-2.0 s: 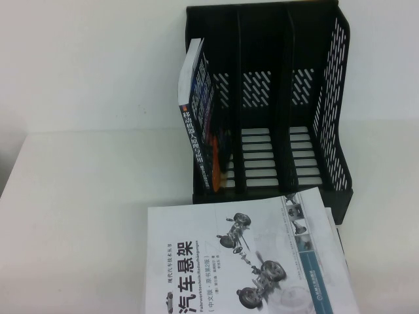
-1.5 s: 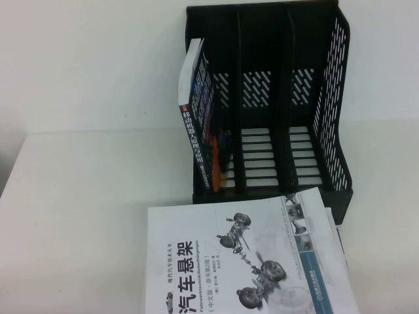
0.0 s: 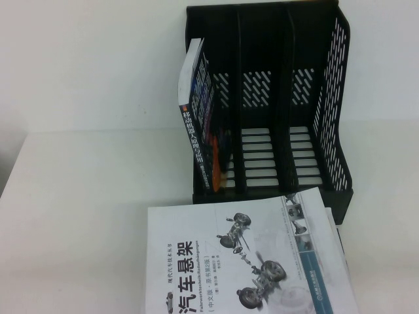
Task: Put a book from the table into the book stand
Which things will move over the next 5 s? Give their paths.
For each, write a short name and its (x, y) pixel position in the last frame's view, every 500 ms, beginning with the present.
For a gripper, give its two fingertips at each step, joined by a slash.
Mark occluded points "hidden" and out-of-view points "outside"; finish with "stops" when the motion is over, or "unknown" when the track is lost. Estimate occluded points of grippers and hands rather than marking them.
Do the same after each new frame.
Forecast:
white car suspension book: (244, 270) (244, 270) (244, 270) (244, 270) (244, 270) (230, 271) (219, 270) (209, 270) (199, 270) (188, 270) (184, 270)
robot's left gripper: outside outside (31, 241)/(31, 241) (123, 247)/(123, 247) (127, 251)/(127, 251) (123, 245)/(131, 240) (131, 249)/(150, 235) (88, 246)/(101, 229) (82, 264)/(93, 243) (86, 273)/(95, 250) (104, 279)/(112, 256)
robot's right gripper: outside outside outside (364, 266)/(364, 266) (345, 261)/(345, 261) (327, 267)/(327, 267) (320, 258)/(320, 258) (293, 264)/(293, 264) (282, 264)/(282, 263) stops

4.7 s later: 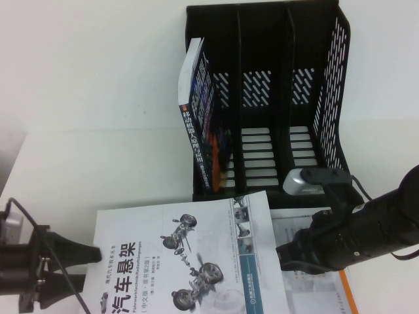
white car suspension book: (184, 270) (184, 270) (184, 270) (177, 261) (146, 234) (132, 196) (155, 153) (187, 109) (218, 65) (219, 57) (221, 68)
robot's left gripper: (95, 281)/(103, 257) (117, 283)/(126, 260) (129, 273)/(133, 262) (129, 264)/(131, 257) (101, 216)/(105, 211) (87, 177)/(92, 173) (160, 75)/(167, 70) outside (195, 12)/(202, 6) (180, 32)/(187, 27) (197, 25)/(204, 20)
robot's right gripper: (282, 264)/(282, 264) (282, 263)/(282, 263) (282, 263)/(282, 263) (285, 261)/(285, 261) (339, 224)/(339, 224) (398, 197)/(398, 197) outside outside outside outside outside

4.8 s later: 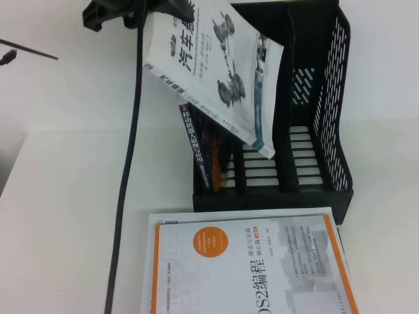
white car suspension book: (215, 58) (230, 81) (244, 102) (253, 106) stops
robot's left gripper: (184, 20)/(192, 15) (219, 51)/(227, 47) (231, 76)/(240, 73) (217, 37)/(237, 33) outside (88, 8)/(88, 8) (111, 127)/(111, 127) (102, 157)/(102, 157) outside outside outside

